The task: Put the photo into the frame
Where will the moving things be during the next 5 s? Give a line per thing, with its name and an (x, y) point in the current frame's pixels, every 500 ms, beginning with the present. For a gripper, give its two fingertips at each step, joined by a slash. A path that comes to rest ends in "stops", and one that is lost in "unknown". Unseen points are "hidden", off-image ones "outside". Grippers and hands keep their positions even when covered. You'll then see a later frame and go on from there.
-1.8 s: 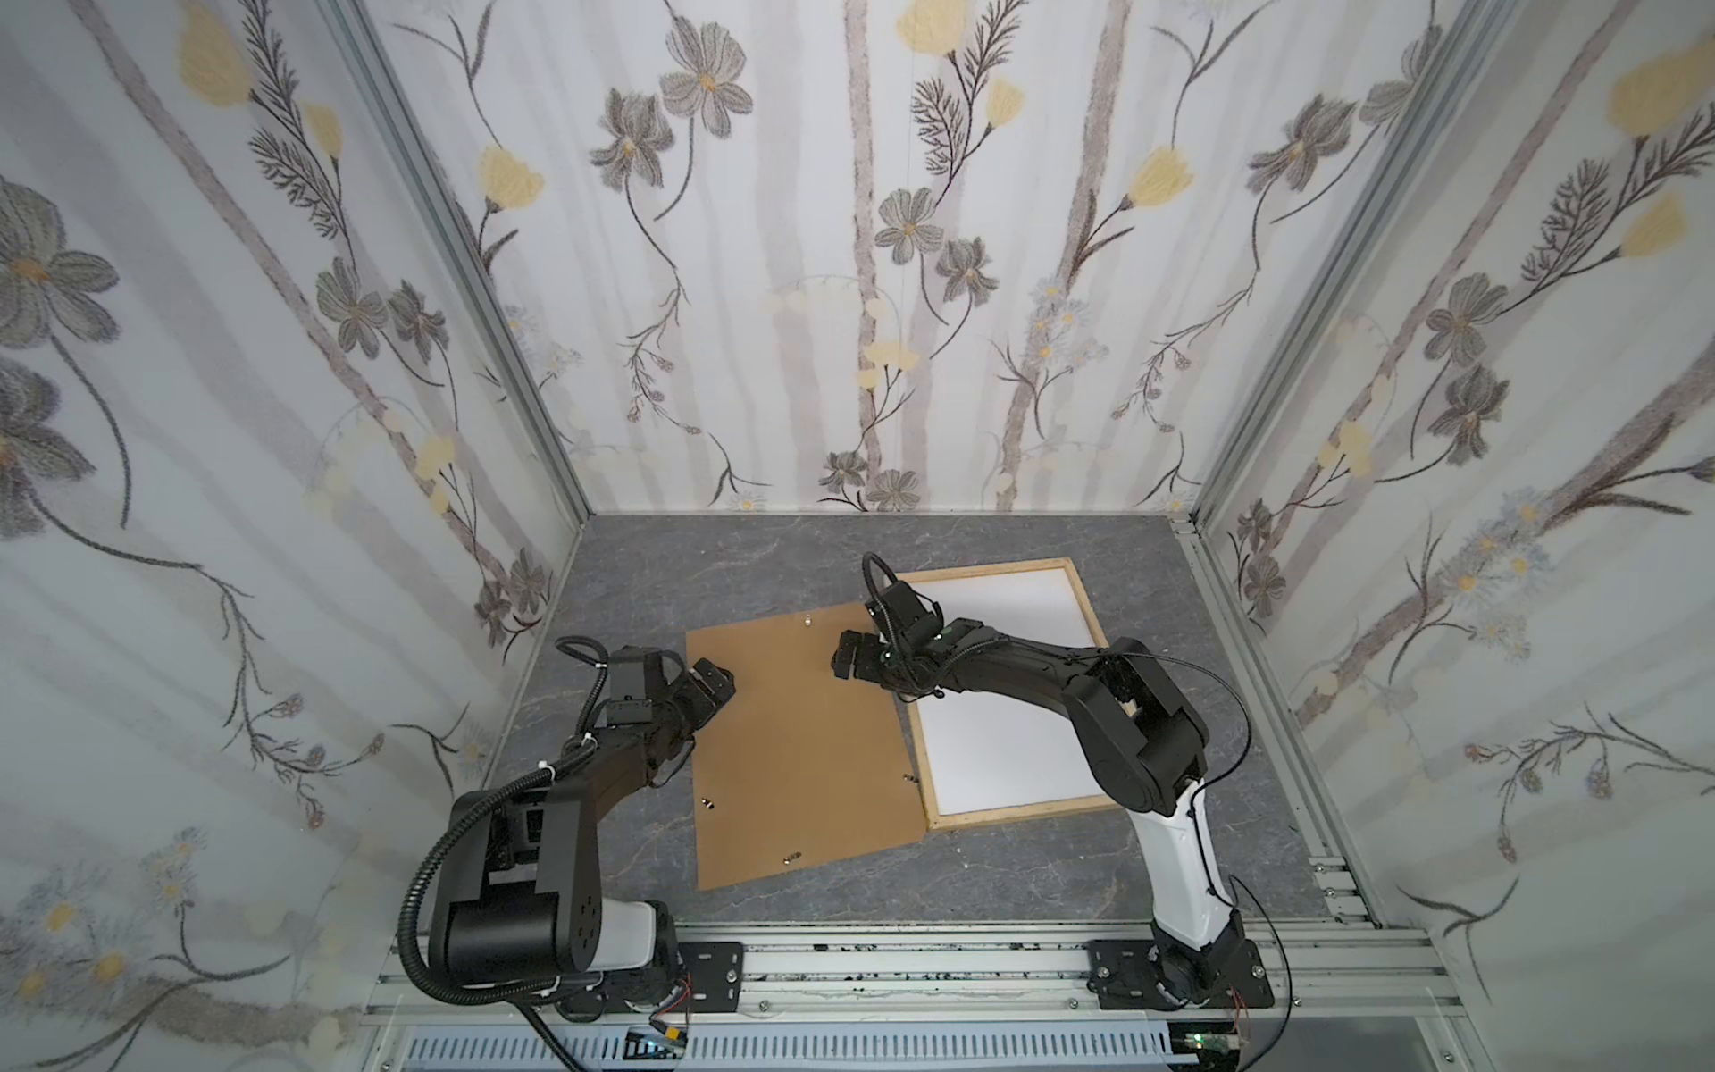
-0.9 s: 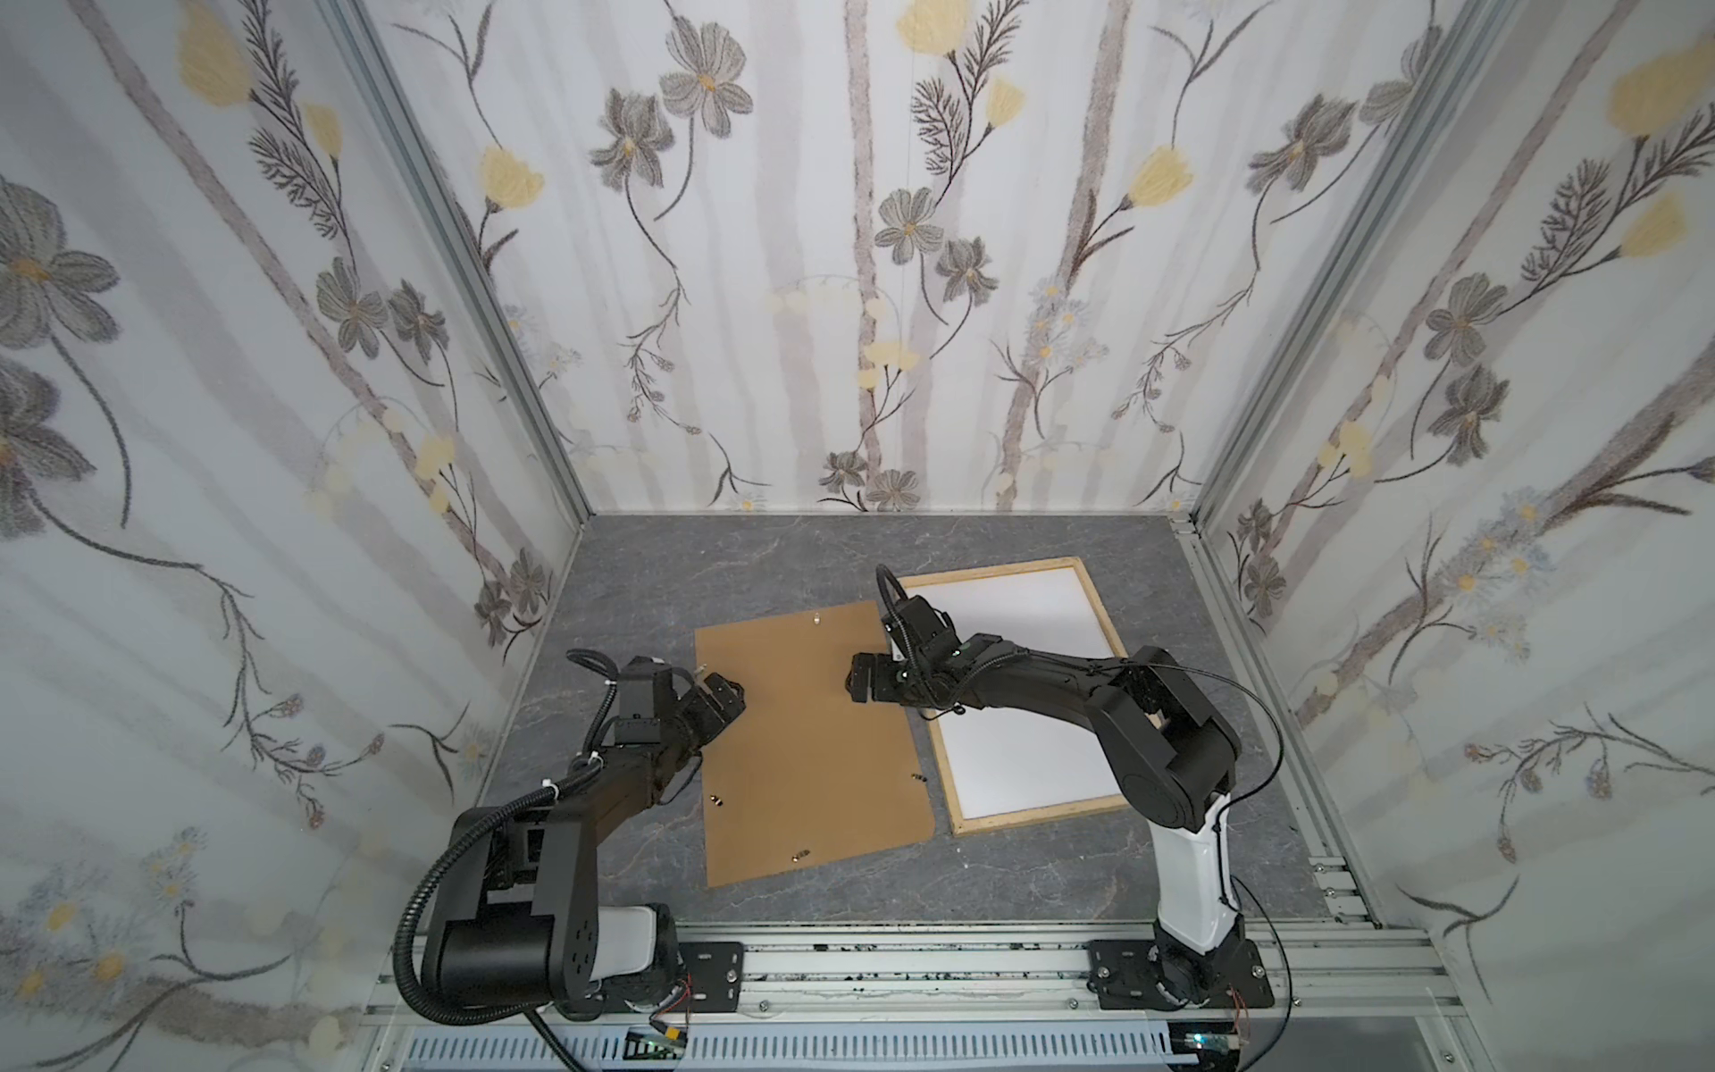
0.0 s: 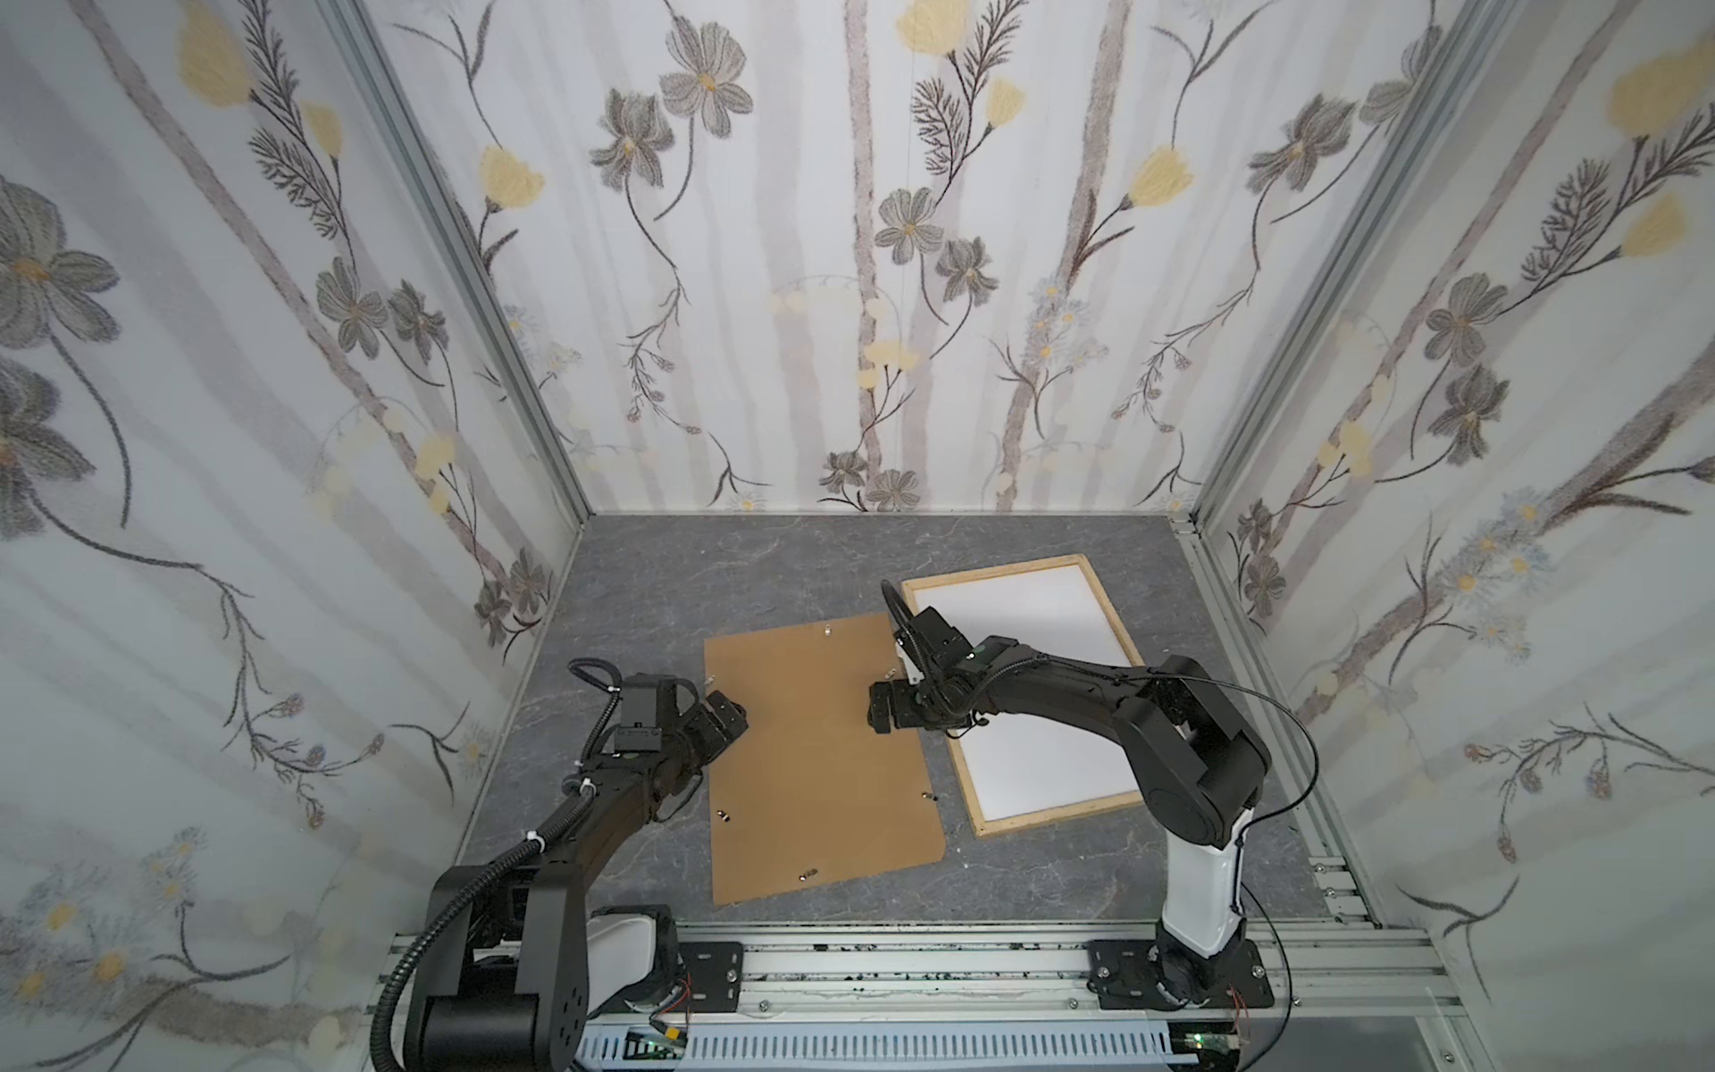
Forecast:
brown backing board: (815, 748) (816, 742) (817, 724) (818, 704) (824, 687) (798, 695) (791, 698) (795, 695) (796, 694) (808, 669) (820, 661)
robot's left gripper: (699, 752)/(744, 712) (714, 749)/(755, 716) (724, 727)/(759, 691) (726, 712)/(758, 676) (738, 685)/(758, 657) (761, 691)/(779, 659) (737, 694)/(756, 670) (741, 696)/(744, 692) (742, 692)/(742, 692) (740, 673)/(740, 673) (745, 657)/(745, 657)
robot's right gripper: (870, 721)/(926, 718) (865, 718)/(912, 719) (870, 690)/(912, 693) (867, 669)/(903, 672) (870, 656)/(904, 658) (849, 679)/(874, 687) (864, 681)/(890, 691) (867, 687)/(893, 696) (862, 674)/(889, 682) (920, 609)/(959, 616) (951, 621)/(976, 627)

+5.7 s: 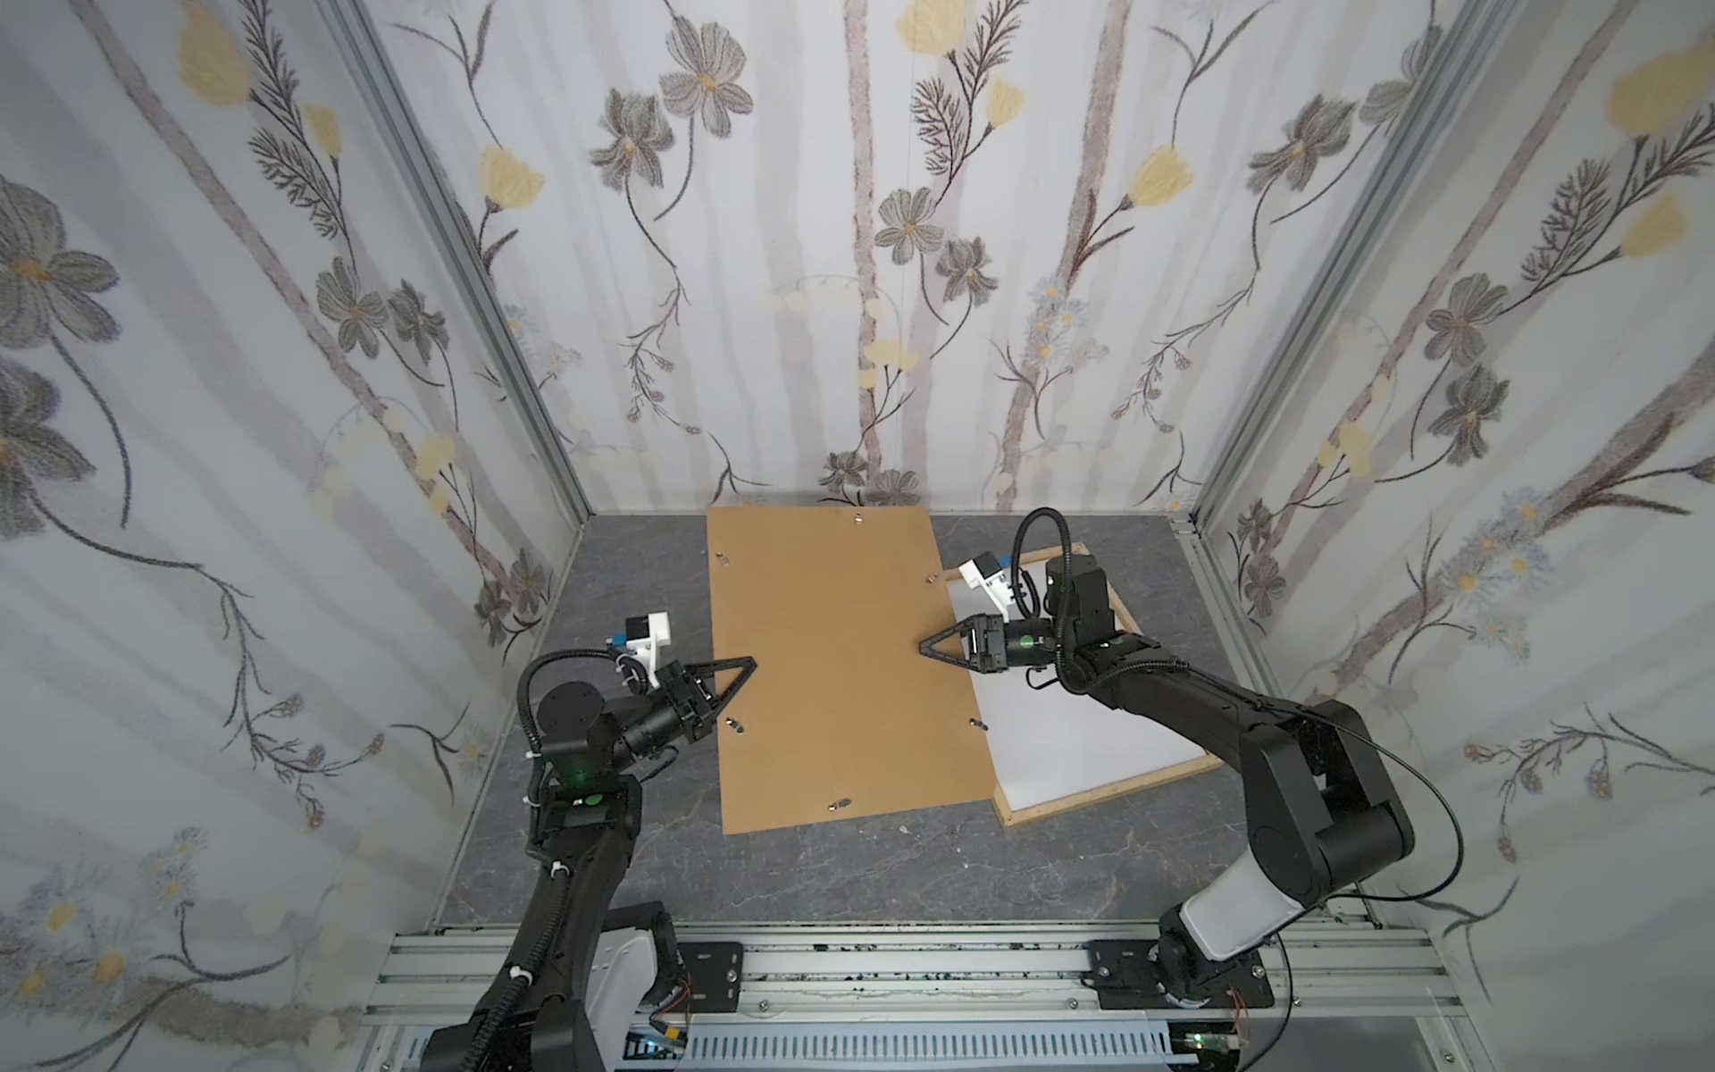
brown backing board: (836, 657) (839, 657) (841, 651) (853, 649) (869, 634) (917, 591) (1024, 531) (1114, 511) (1145, 525) (1150, 536) (1085, 547)
wooden picture frame with white sheet: (1050, 673) (1050, 673) (1050, 673) (1050, 673) (1050, 673) (1050, 673) (1050, 673) (1050, 673) (1050, 672) (1050, 670) (983, 699)
robot's left gripper: (750, 662)/(750, 661) (751, 667)/(751, 666) (750, 665)/(751, 664) (752, 667)/(752, 665) (746, 663)/(748, 659) (745, 668)/(749, 660) (795, 689)/(816, 676) (896, 678)/(929, 667) (950, 679)/(979, 675) (946, 674)/(956, 673) (876, 683)/(885, 683)
robot's right gripper: (922, 648)/(929, 650) (916, 651)/(916, 652) (920, 645)/(920, 645) (934, 641)/(934, 641) (944, 621)/(944, 621) (976, 600)/(976, 600) (1082, 538)/(1082, 538) (1142, 545)/(1142, 545) (1171, 561)/(1172, 561) (1175, 565)/(1175, 565) (1127, 562)/(1127, 562)

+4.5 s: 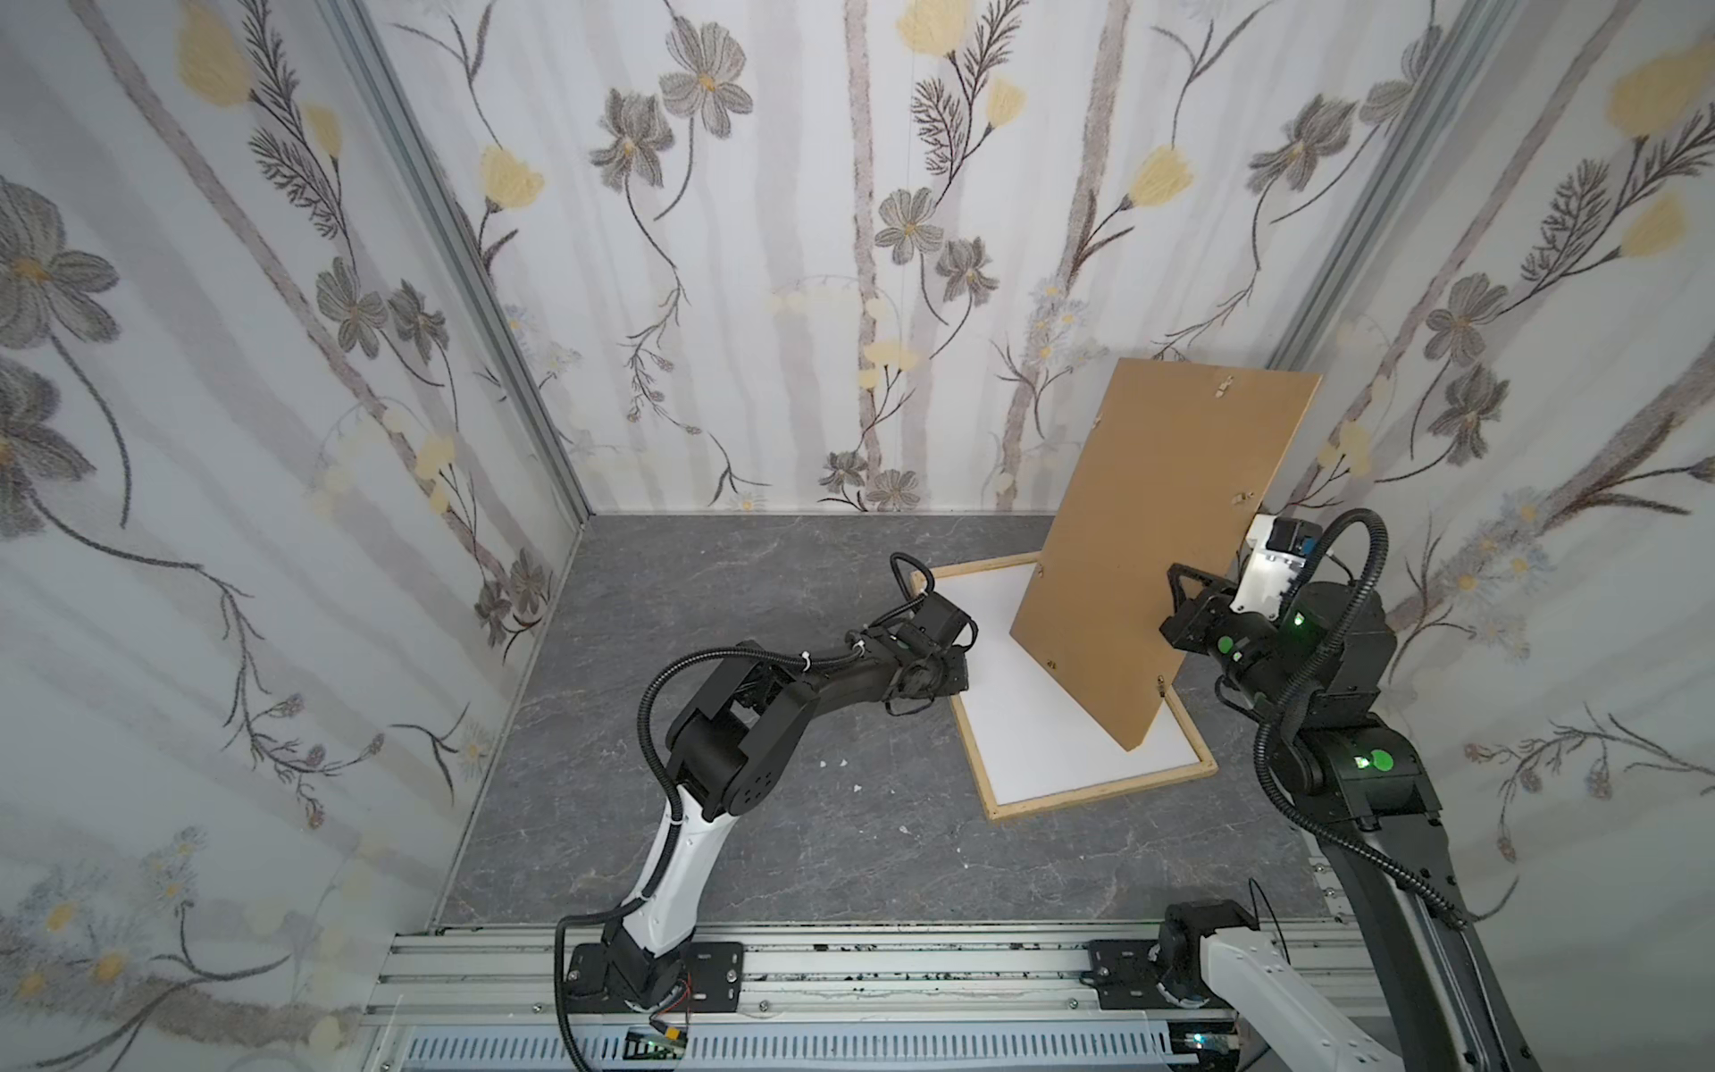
brown backing board: (1150, 536) (1085, 547) (1003, 580) (973, 611) (970, 616) (964, 628) (961, 630) (953, 637) (937, 658) (923, 671) (918, 679)
wooden picture frame with white sheet: (1050, 670) (983, 699) (932, 708) (916, 713) (911, 710) (905, 707) stops
robot's left gripper: (946, 674)/(956, 673) (876, 683)/(885, 683) (821, 703)/(830, 702) (800, 701)/(812, 699) (801, 694)/(809, 693) (797, 684)/(805, 683) (793, 677)/(799, 676) (783, 679)/(804, 676) (770, 669)/(795, 660) (774, 686)/(798, 673) (778, 690)/(801, 677)
robot's right gripper: (1175, 565)/(1175, 565) (1127, 562)/(1127, 562) (1057, 577)/(1057, 577) (1034, 597)/(1034, 598) (1031, 603)/(1031, 603) (1023, 613)/(1023, 613) (1019, 613)/(1019, 613) (1013, 616)/(1013, 616) (992, 640)/(993, 640) (979, 648)/(979, 648) (974, 658)/(974, 658)

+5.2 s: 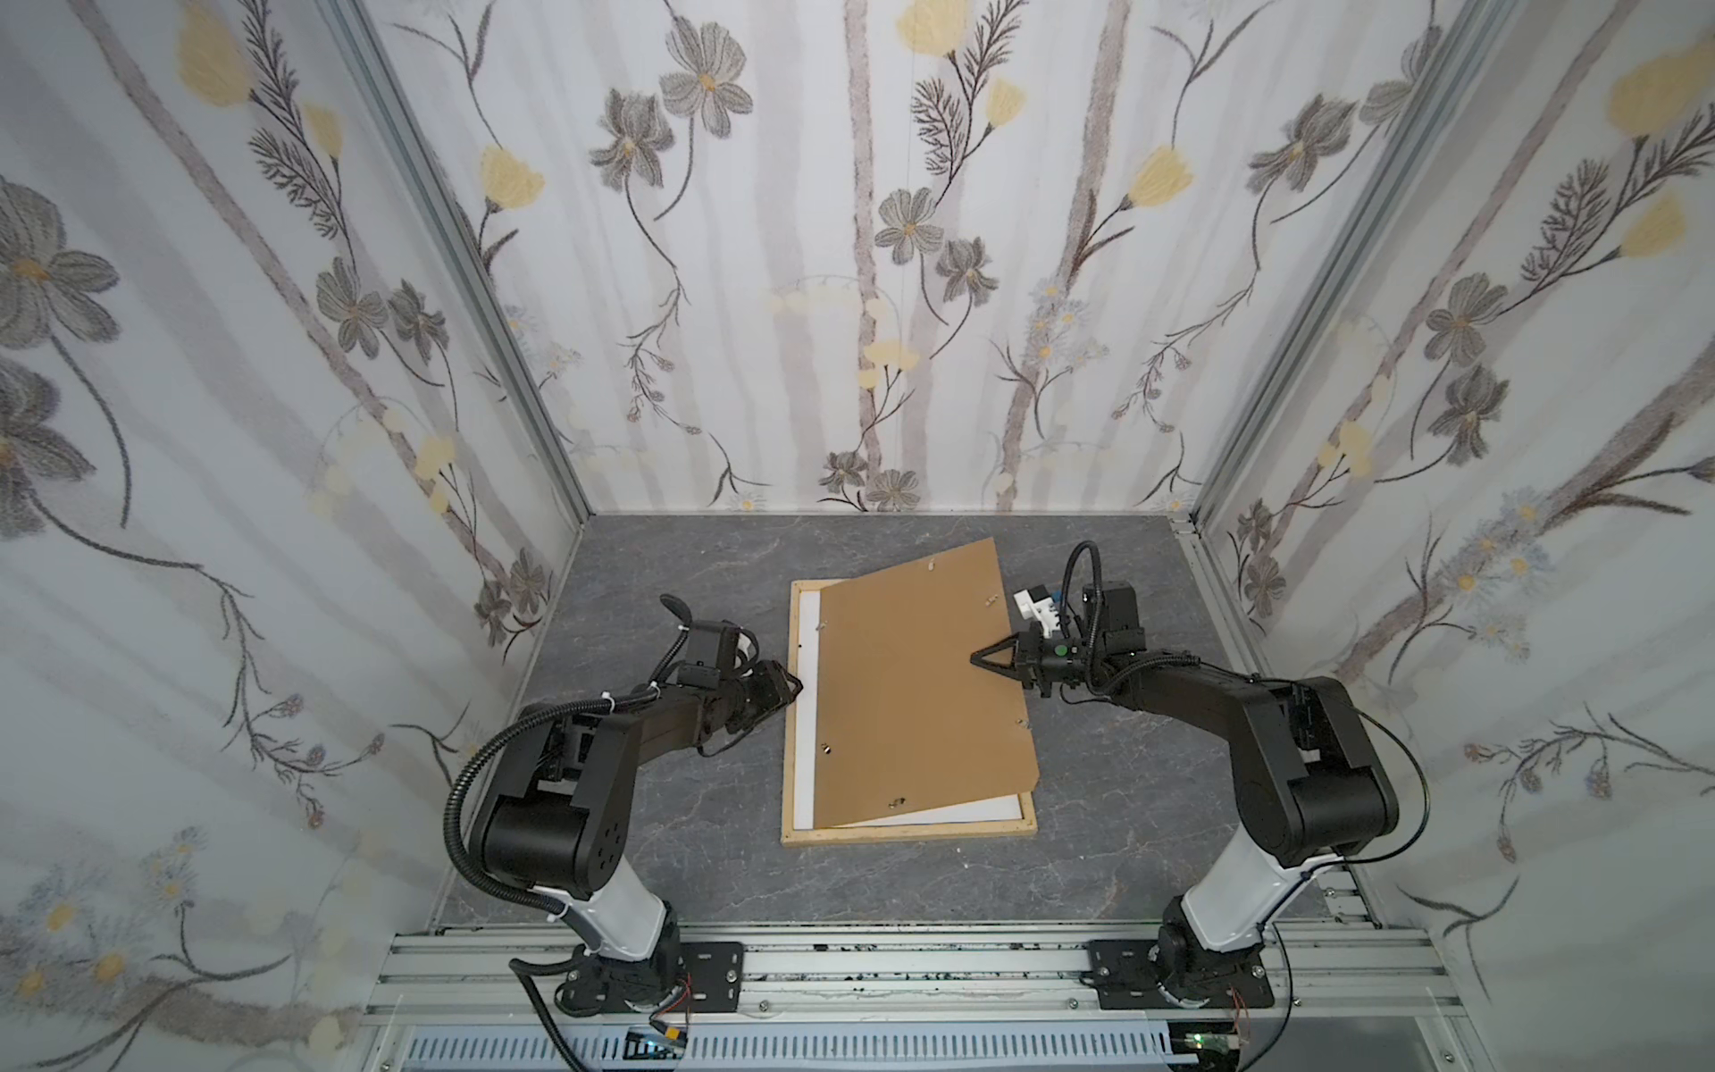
robot's right gripper: (973, 659)/(973, 659) (969, 665)/(969, 665) (962, 672)/(962, 672) (958, 677)/(959, 679) (958, 685)/(966, 693) (955, 665)/(988, 686) (969, 654)/(1018, 669) (978, 680)/(1033, 689) (988, 739)/(1043, 746) (981, 745)/(1035, 750) (971, 748)/(1024, 752)

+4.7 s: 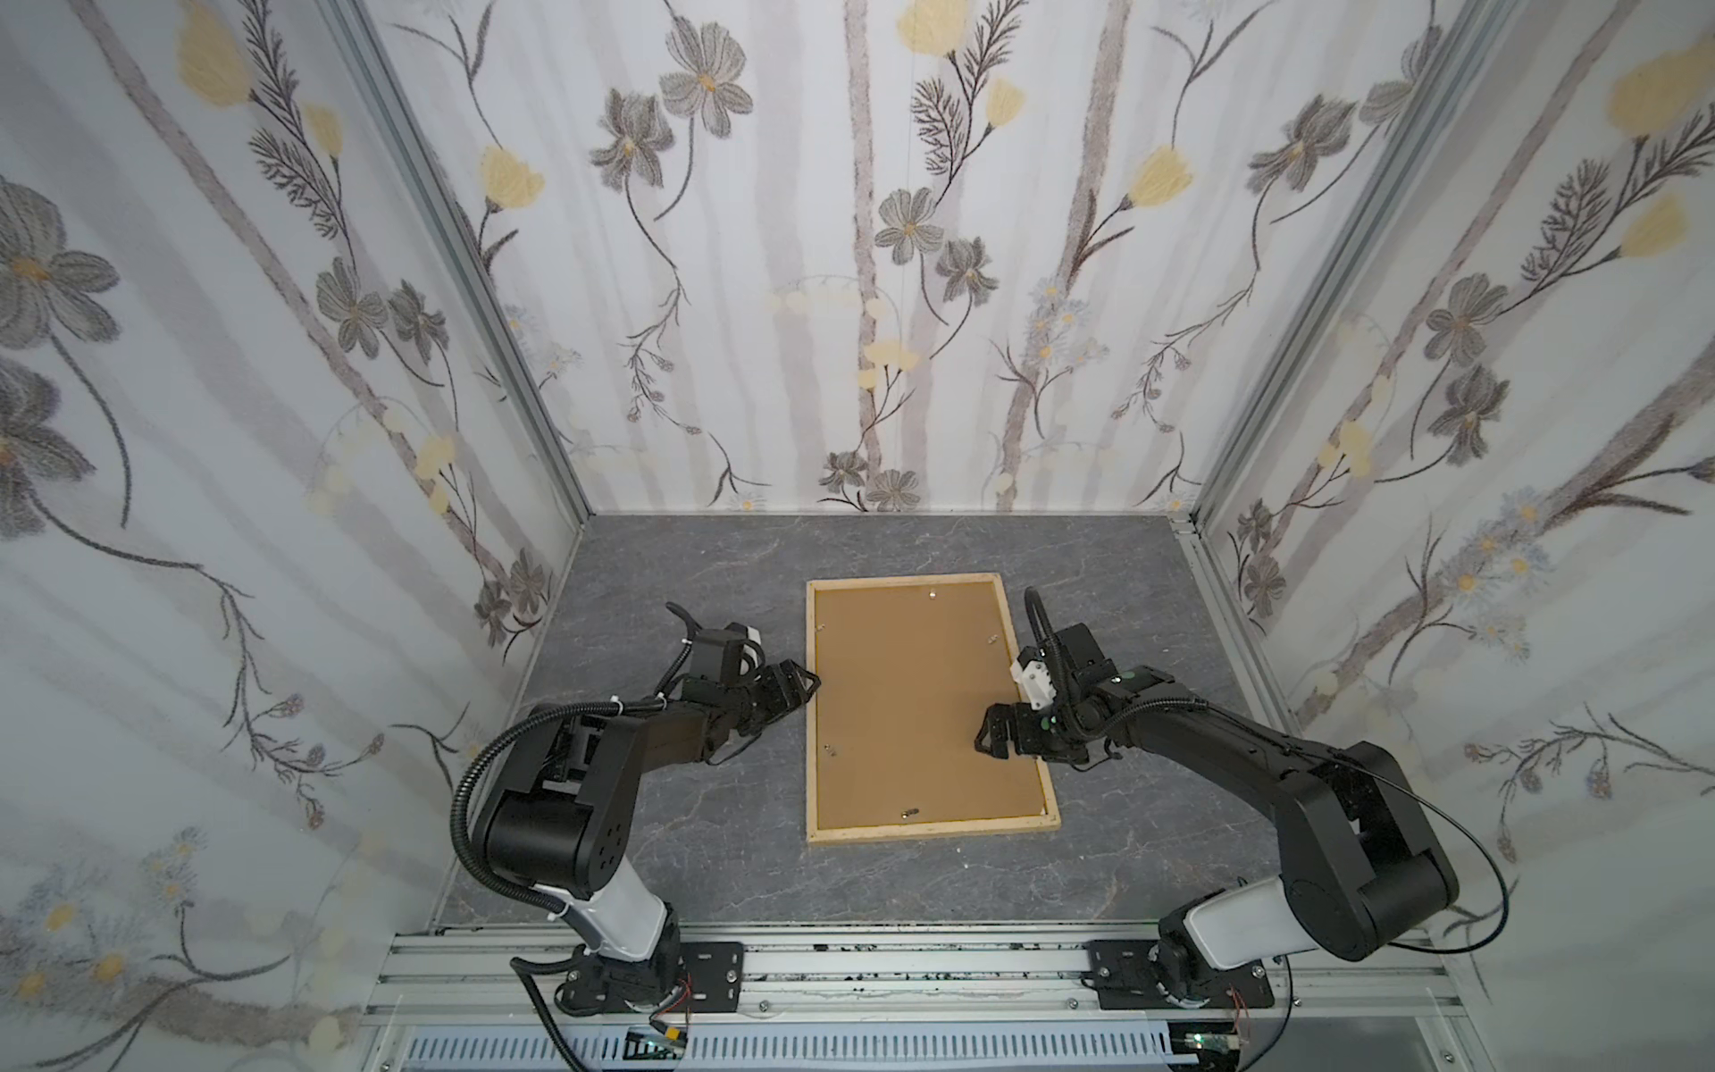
robot's right gripper: (978, 745)/(1032, 750) (967, 753)/(1018, 757) (969, 742)/(1022, 747) (981, 766)/(1037, 767) (976, 767)/(1031, 769) (957, 766)/(1008, 768) (944, 764)/(993, 763) (916, 772)/(961, 765) (955, 744)/(1008, 738) (969, 773)/(1015, 767) (967, 771)/(1012, 764)

